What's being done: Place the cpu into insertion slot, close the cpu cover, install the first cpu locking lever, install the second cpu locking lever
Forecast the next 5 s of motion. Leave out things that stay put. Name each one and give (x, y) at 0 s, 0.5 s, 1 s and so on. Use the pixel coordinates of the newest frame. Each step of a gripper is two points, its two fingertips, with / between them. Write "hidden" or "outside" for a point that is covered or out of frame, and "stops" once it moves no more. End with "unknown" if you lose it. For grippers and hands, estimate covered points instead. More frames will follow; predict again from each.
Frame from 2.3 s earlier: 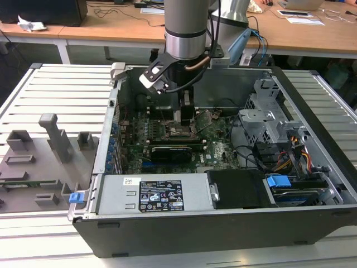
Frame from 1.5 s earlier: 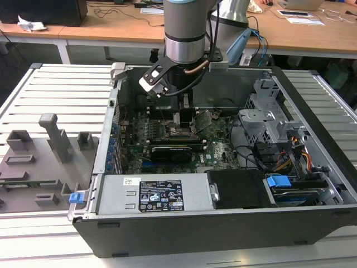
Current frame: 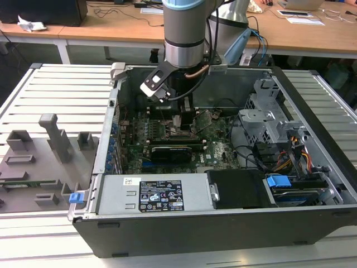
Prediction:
gripper: (185, 130)/(183, 118) (185, 130)/(183, 118) (185, 131)/(183, 119) (184, 131)/(182, 119) (184, 131)/(182, 120) (183, 132)/(182, 120) (183, 132)/(182, 121) (181, 135)/(180, 124) stops

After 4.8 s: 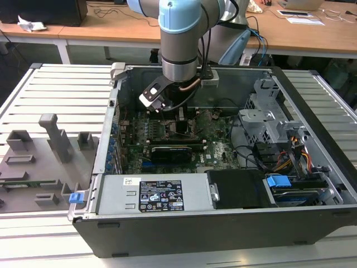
gripper: (181, 136)/(180, 125) (181, 137)/(179, 124) (181, 136)/(180, 123) (181, 133)/(180, 122) (181, 129)/(181, 125) (181, 126)/(181, 126) stops

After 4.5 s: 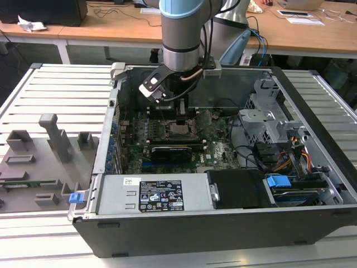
gripper: (181, 125)/(181, 124) (181, 124)/(181, 124) (181, 124)/(181, 124) (181, 124)/(181, 124) (181, 122)/(181, 122) (182, 118)/(182, 118) (183, 117)/(183, 117) (183, 113)/(183, 113) (186, 113)/(185, 113) (191, 113)/(191, 113) (197, 113)/(197, 113)

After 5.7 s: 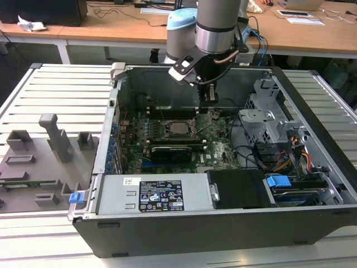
gripper: (203, 113)/(203, 113) (207, 114)/(207, 113) (212, 114)/(212, 114) (216, 114)/(216, 114) (217, 116)/(217, 116) (217, 117)/(217, 117) (215, 117)/(215, 117) stops

